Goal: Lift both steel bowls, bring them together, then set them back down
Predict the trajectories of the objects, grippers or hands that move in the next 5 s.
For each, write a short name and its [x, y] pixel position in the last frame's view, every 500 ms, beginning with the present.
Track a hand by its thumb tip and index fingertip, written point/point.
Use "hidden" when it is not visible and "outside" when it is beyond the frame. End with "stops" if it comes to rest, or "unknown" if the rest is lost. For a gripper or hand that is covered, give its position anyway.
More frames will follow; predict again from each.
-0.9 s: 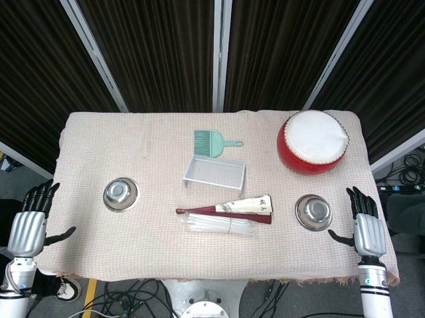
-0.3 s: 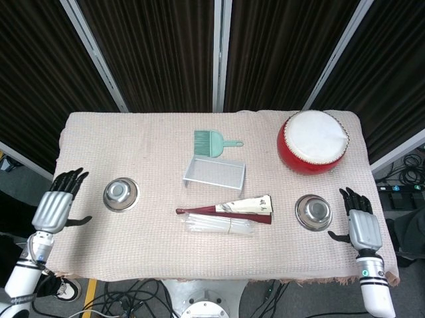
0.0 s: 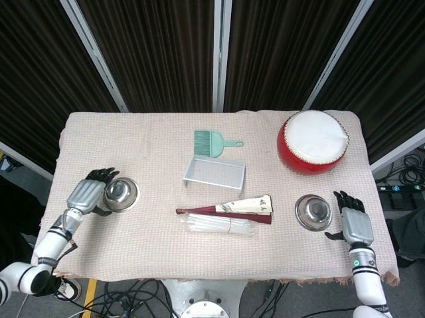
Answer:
steel bowl: [122, 194] [122, 194] [122, 193] [118, 173] [140, 168] [180, 176] [182, 166] [180, 162] [164, 156] [127, 175] [116, 195]
steel bowl: [313, 212] [313, 212] [313, 212] [315, 199] [297, 181] [243, 165] [206, 163] [194, 158] [209, 155] [265, 178] [318, 209]
left robot hand: [111, 212]/[120, 172] [122, 206]/[131, 170] [124, 207]/[129, 178] [124, 191]/[116, 156] [149, 190]/[137, 147] [189, 200]/[184, 150] [190, 190]/[184, 141] [191, 187]/[181, 138] [178, 180]/[162, 134] [137, 195]/[122, 156] [119, 213]/[115, 178]
right robot hand: [325, 233]/[334, 191] [319, 231]/[326, 191] [312, 225]/[315, 195] [313, 215]/[321, 184] [291, 199]/[304, 167] [240, 186]/[249, 151] [208, 183]/[212, 152] [199, 179]/[202, 150] [215, 174]/[212, 142] [267, 197]/[272, 163] [316, 225]/[327, 195]

